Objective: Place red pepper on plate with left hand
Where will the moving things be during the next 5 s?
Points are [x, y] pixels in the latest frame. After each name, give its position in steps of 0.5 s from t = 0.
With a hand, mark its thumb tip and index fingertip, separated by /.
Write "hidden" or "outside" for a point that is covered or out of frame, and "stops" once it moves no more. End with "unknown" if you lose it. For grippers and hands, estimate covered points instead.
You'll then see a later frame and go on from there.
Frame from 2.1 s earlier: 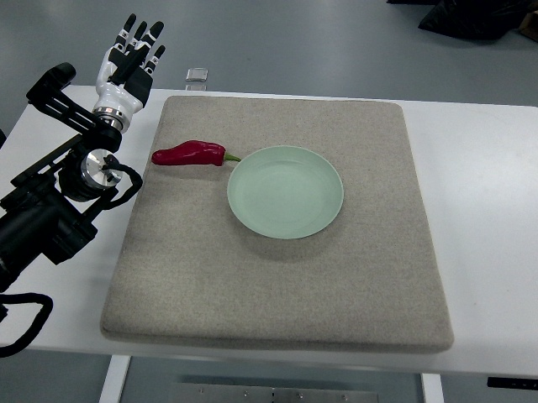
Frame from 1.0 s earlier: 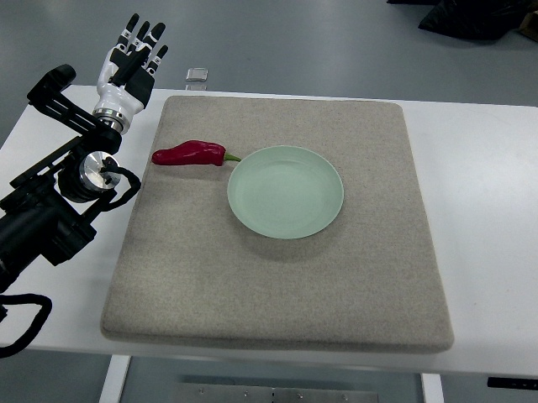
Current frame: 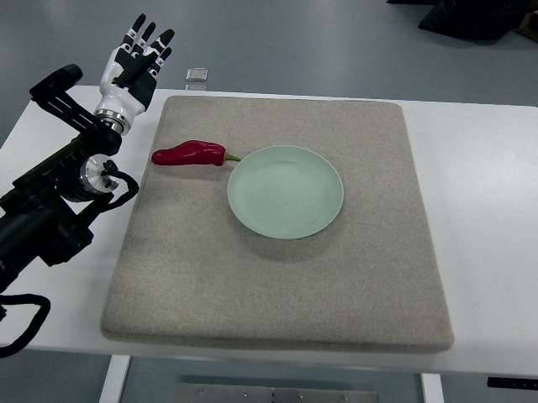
left robot hand: [172, 31]/[144, 14] [185, 40]/[155, 15] [193, 33]/[158, 0] [211, 71]/[191, 8] [213, 107]/[210, 30] [197, 135]/[211, 64] [188, 155]/[213, 90] [188, 164]/[213, 103] [195, 165]/[219, 112] [202, 167]/[225, 121] [205, 167]/[226, 129]

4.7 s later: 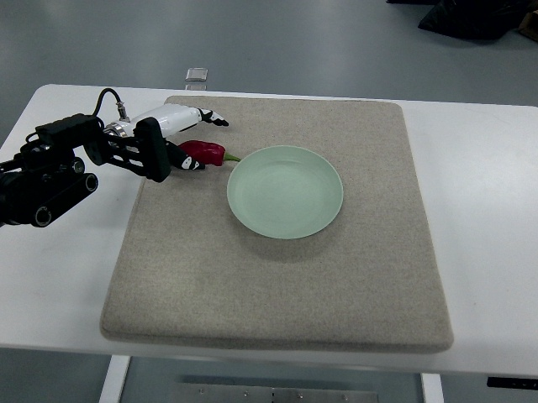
red pepper: [194, 154] [195, 153] [195, 153] [195, 152] [195, 150] [193, 144] [200, 127] [231, 117] [259, 136] [273, 161] [276, 171]
left robot hand: [204, 167]/[228, 124] [205, 167]/[225, 132] [206, 166]/[223, 139] [207, 164]/[221, 144] [207, 160]/[220, 142] [206, 153]/[217, 135] [212, 137]/[222, 118] [241, 127]/[254, 108] [267, 149]/[284, 131] [280, 174]/[300, 158] [283, 184]/[302, 168]

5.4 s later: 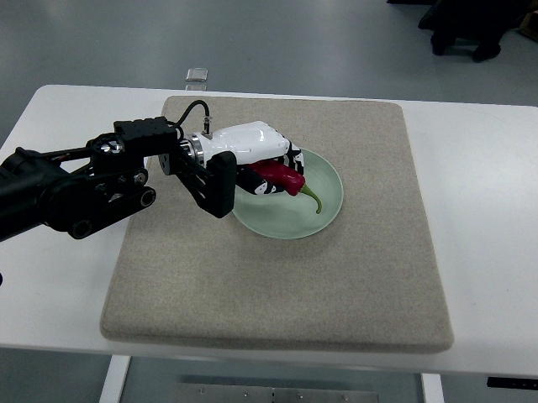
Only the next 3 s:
red pepper: [277, 175] [280, 181] [282, 185] stops
left robot hand: [283, 189]/[303, 174] [285, 192]/[309, 173] [285, 182]/[311, 144] [282, 163]/[311, 94] [242, 107]/[242, 57] [203, 50]/[173, 20] [180, 43]/[144, 31]

